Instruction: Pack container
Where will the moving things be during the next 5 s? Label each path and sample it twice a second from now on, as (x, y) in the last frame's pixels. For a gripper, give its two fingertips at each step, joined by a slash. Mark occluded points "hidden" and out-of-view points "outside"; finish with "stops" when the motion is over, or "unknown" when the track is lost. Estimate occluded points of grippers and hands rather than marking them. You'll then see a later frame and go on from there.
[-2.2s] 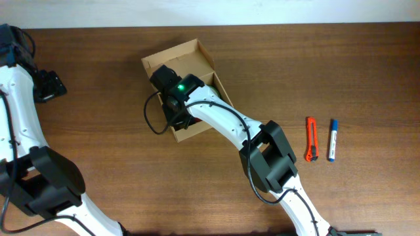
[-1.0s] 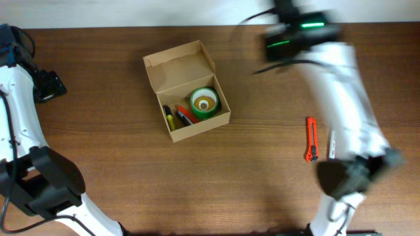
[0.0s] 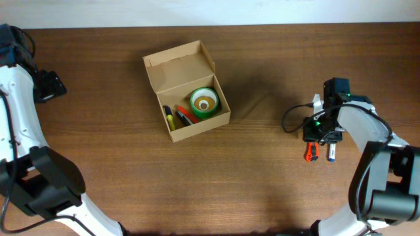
cardboard box with lid: (186, 90) (186, 90) (186, 90) (186, 90) (186, 90) (186, 90) (186, 90) (186, 90) (192, 94) (198, 98) (203, 102)
orange utility knife: (312, 139) (312, 139) (314, 138) (288, 111) (221, 45) (178, 100) (192, 112) (198, 115) (198, 123) (200, 131) (203, 137)
green tape roll: (204, 103) (204, 103) (204, 103) (204, 103) (204, 103) (204, 103) hidden hidden hidden hidden (216, 121)
robot's right gripper: (305, 138)/(318, 139) (311, 140)/(324, 141) (309, 141)/(320, 142) (304, 123)/(305, 123) (217, 50)/(219, 49) (182, 100)/(183, 98) (190, 108)/(190, 107) (199, 114)/(199, 113) (200, 128)/(198, 121) (199, 119)/(198, 118) (190, 77)/(190, 77)

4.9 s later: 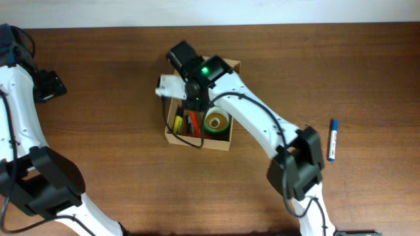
blue and white marker: (333, 140) (333, 140) (333, 140) (333, 140) (333, 140) (333, 140) (333, 140) (311, 107) (283, 66) (230, 95) (196, 130)
robot's right gripper: (189, 95)/(189, 95) (339, 73)/(339, 73) (349, 138)/(363, 144) (324, 137)/(332, 141) (320, 135)/(329, 138) (329, 132)/(340, 135) (326, 138)/(336, 141) (331, 142)/(331, 143) (311, 60)/(311, 60) (208, 102)/(208, 101) (197, 131)/(197, 131)

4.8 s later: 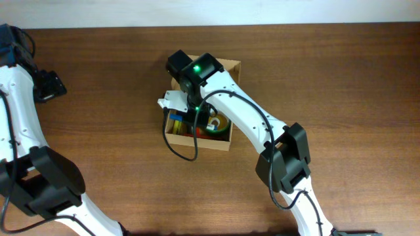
blue and white marker: (194, 123) (200, 132) stops
robot's left gripper: (19, 112)/(55, 96) (19, 112)/(55, 96) (19, 112)/(55, 96) (19, 112)/(55, 96) (49, 95)/(77, 77) (162, 83)/(162, 83) (171, 92)/(171, 92) (171, 89)/(171, 89) (173, 82)/(173, 82) (177, 75)/(177, 75) (172, 74)/(172, 74)
robot's right gripper: (195, 123)/(195, 123) (199, 143)/(203, 132) (200, 127)/(203, 118) (267, 52)/(267, 52) (315, 65)/(315, 65) (277, 80)/(277, 80) (249, 90)/(249, 90) (254, 91)/(254, 91) (240, 92)/(240, 92) (232, 78)/(232, 78) (233, 66)/(233, 66)

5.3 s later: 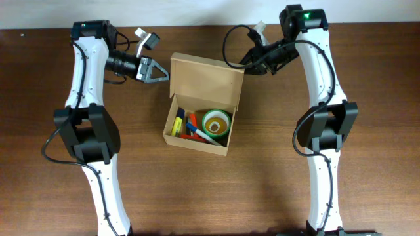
cardboard box with lid: (203, 104) (202, 110) (199, 122) stops
robot's left gripper: (171, 76)/(171, 76) (168, 70)/(168, 70) (167, 72)/(167, 72) (134, 55)/(134, 55) (166, 87)/(166, 88) (170, 118)/(170, 118) (174, 130)/(174, 130) (150, 61)/(155, 63) (58, 63)/(95, 57) stops
robot's right gripper: (235, 70)/(235, 70) (218, 81)/(218, 81) (204, 94)/(204, 94) (228, 88)/(228, 88) (259, 115)/(260, 115) (236, 126)/(236, 126) (230, 134)/(230, 134) (260, 65)/(260, 64) (299, 58)/(332, 61) (294, 57)/(327, 60) (315, 90)/(360, 88)

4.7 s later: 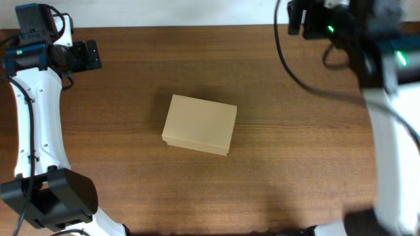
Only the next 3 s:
robot's left gripper: (59, 63)/(95, 57) (59, 62)/(95, 56) (59, 62)/(95, 56) (88, 90)/(130, 92) (115, 138)/(153, 146) (114, 145)/(150, 150) (114, 145)/(150, 150)
robot's right gripper: (290, 7)/(332, 4) (312, 134)/(350, 137) (307, 142)/(341, 146) stops

